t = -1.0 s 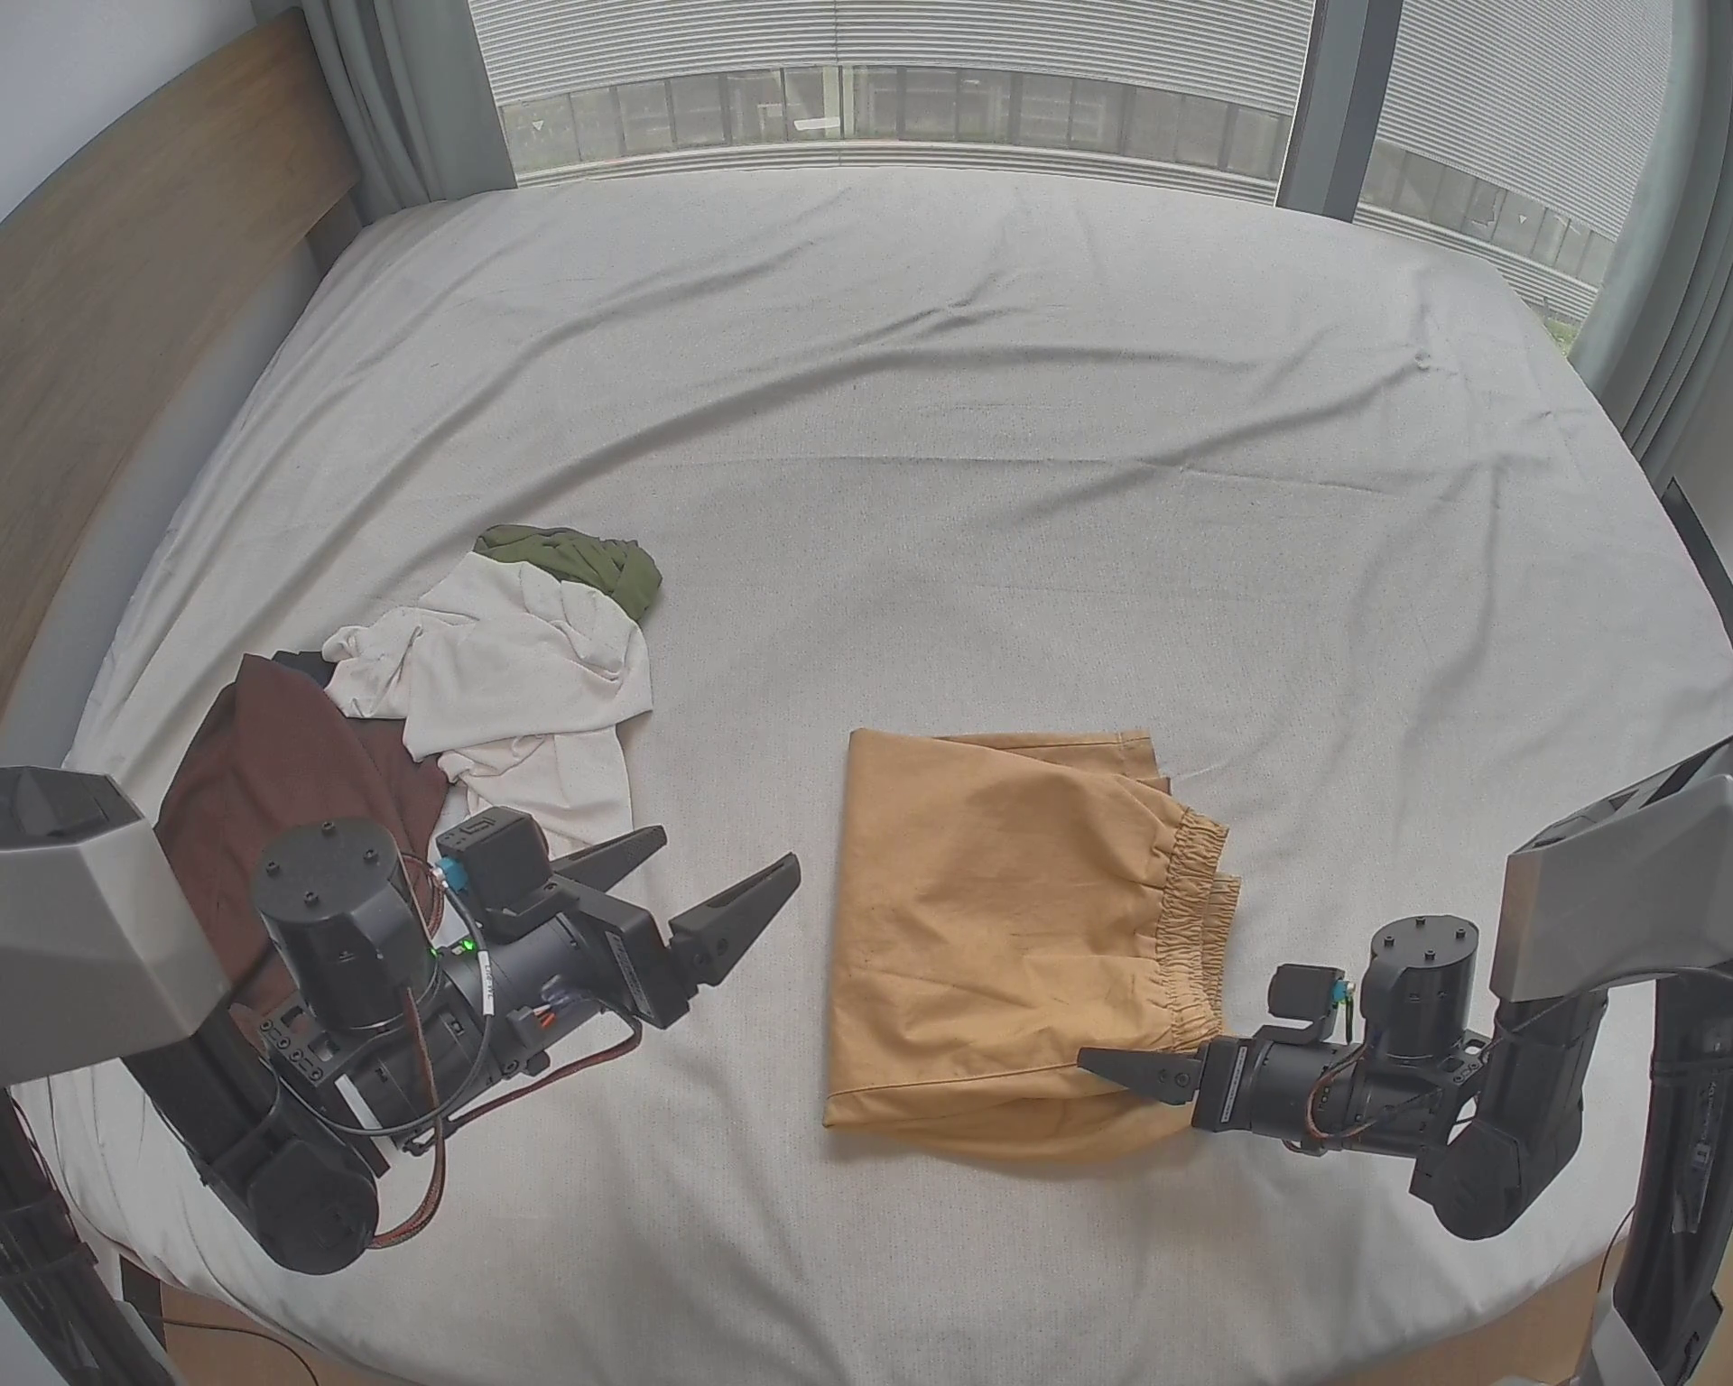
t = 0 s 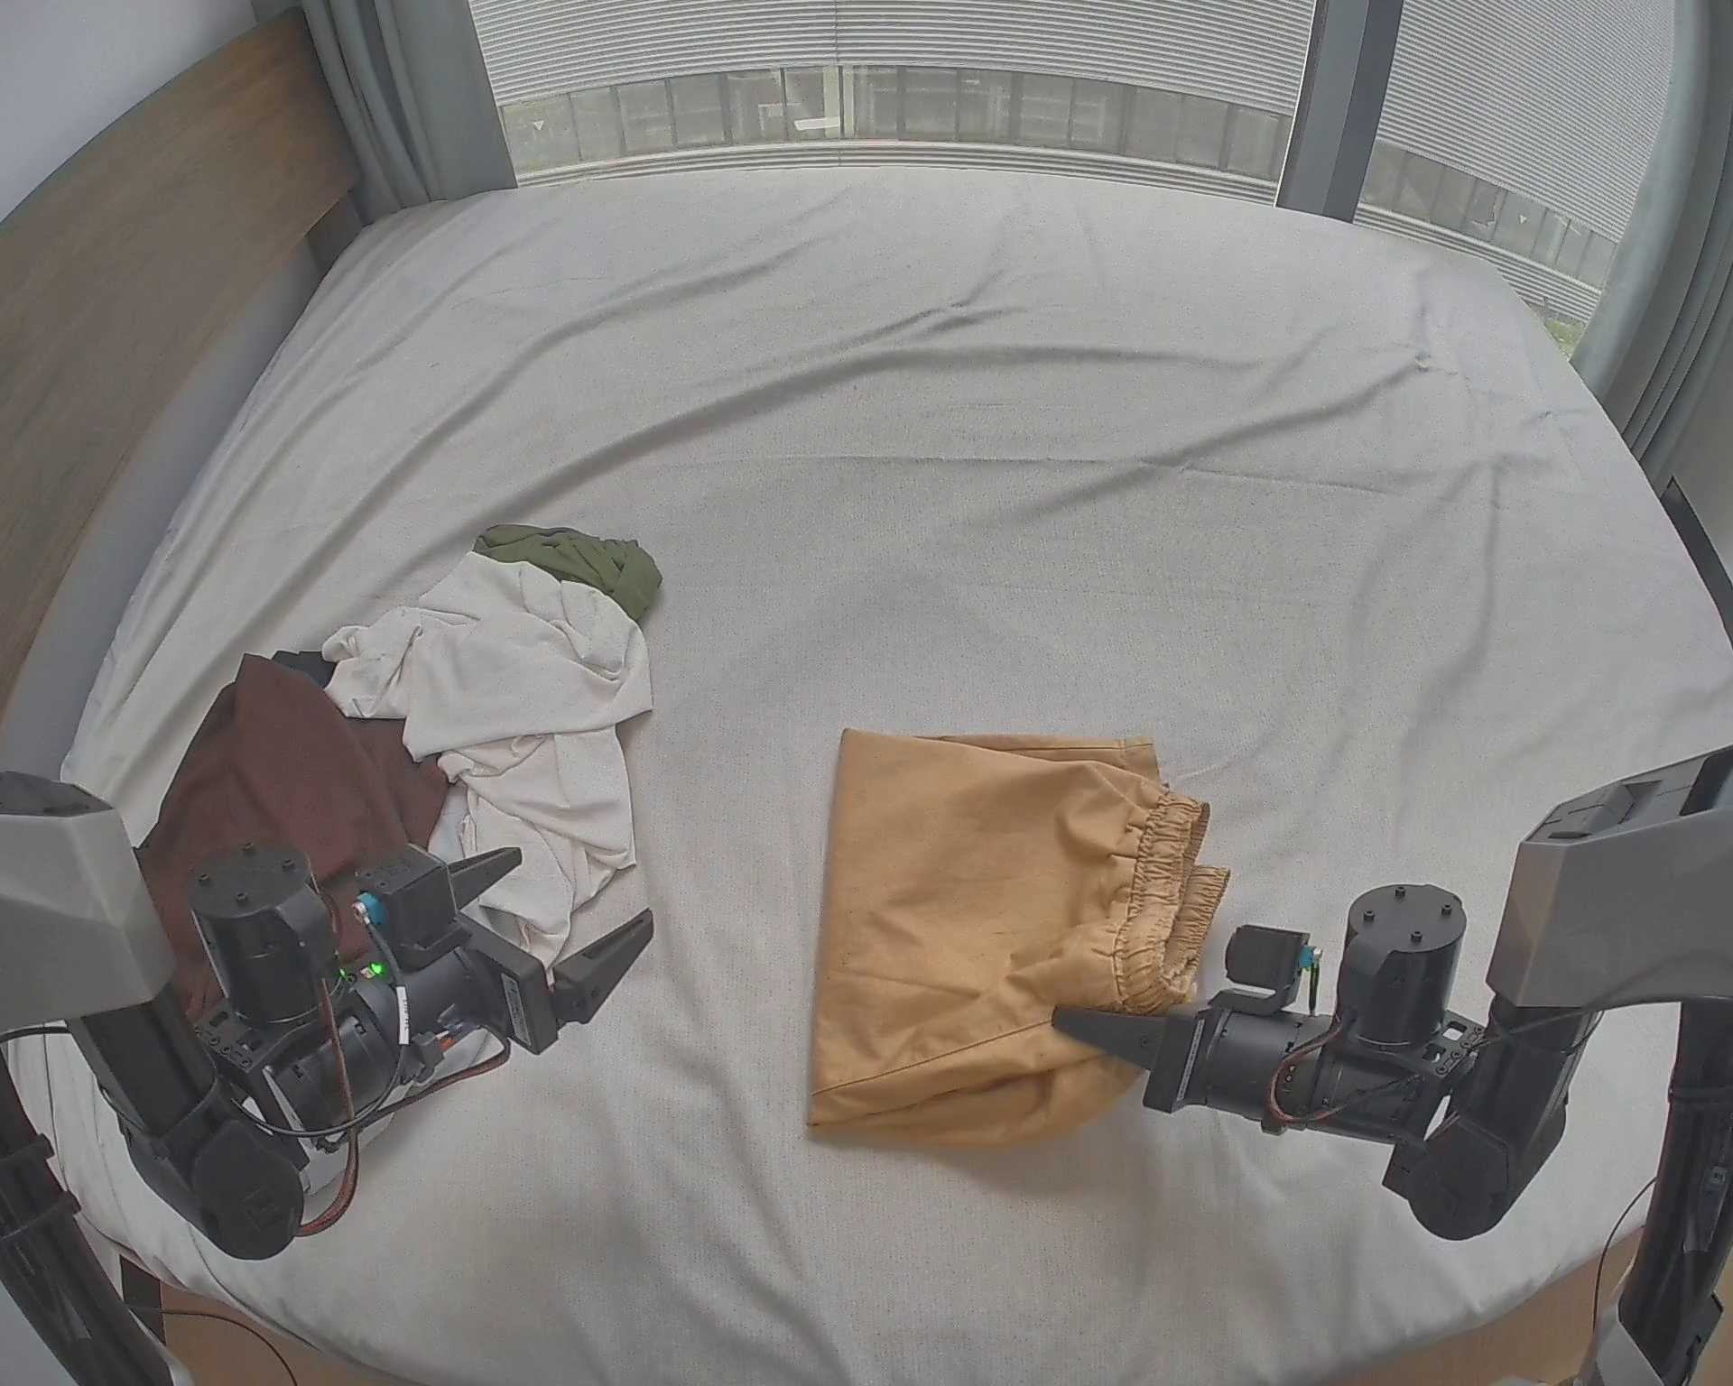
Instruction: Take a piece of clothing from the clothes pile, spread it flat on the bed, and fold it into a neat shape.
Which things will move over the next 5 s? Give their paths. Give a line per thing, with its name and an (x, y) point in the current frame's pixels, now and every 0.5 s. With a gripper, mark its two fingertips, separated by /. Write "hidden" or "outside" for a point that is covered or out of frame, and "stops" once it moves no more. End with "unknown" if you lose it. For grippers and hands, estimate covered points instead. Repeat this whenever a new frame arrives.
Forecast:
tan folded shorts: (999, 931) (967, 877) (940, 764) (934, 592) (936, 473) (937, 483) (920, 625) (938, 650) (945, 663) stops
robot's left gripper: (517, 855)/(642, 919) (514, 865)/(637, 929) (519, 883)/(640, 946) (523, 893)/(644, 956) (524, 905)/(645, 967) (526, 916)/(646, 978) (526, 920)/(646, 983) (533, 926)/(652, 988) (560, 925)/(679, 982) (469, 881)/(590, 974) (298, 1019)/(401, 1157)
robot's right gripper: (1055, 999)/(1063, 998) (1026, 860)/(1033, 860) (990, 674)/(997, 678) (997, 477)/(1004, 483) (991, 364)/(998, 371) (975, 430)/(982, 435) (989, 661)/(997, 664) (980, 709)/(1035, 716) (1033, 808)/(1117, 799) (1273, 828)/(1344, 789) (1545, 950)/(1588, 870)

